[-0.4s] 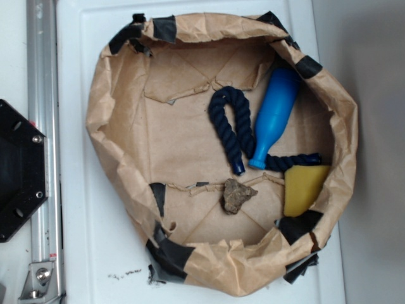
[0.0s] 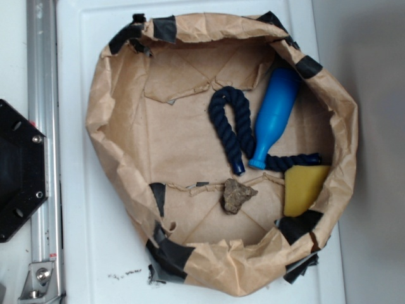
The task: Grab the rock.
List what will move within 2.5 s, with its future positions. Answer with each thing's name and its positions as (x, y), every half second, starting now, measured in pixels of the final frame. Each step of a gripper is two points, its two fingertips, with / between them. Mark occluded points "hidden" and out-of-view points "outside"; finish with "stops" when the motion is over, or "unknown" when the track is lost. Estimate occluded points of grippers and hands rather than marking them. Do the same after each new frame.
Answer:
black robot gripper: outside outside (218, 155)/(227, 206) (227, 167)/(236, 216) (233, 175)/(241, 219) (233, 177)/(240, 211)

